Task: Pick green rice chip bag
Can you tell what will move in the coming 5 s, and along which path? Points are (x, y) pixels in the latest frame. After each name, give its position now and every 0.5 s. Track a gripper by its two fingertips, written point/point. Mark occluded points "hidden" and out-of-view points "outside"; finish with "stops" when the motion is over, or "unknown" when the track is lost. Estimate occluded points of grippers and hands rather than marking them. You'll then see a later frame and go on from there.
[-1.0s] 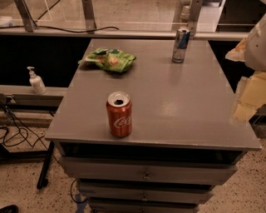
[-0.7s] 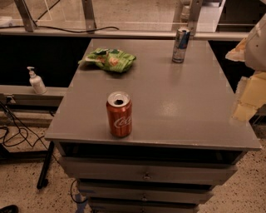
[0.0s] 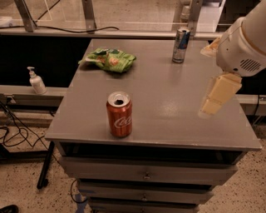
green rice chip bag: (109, 60) (109, 60) (109, 60) (109, 60) (109, 60) (109, 60) (109, 60) (109, 60) (108, 59) (112, 55) (113, 46)
robot gripper: (203, 115)/(202, 52) (173, 101)/(176, 43) (155, 95)/(162, 39) (138, 86)/(148, 36) (120, 78)/(134, 32) (107, 76)/(124, 35) (100, 77)/(119, 40) (101, 73)/(118, 45) (105, 67)/(116, 47) (110, 59)/(117, 47) (113, 47)/(119, 37)

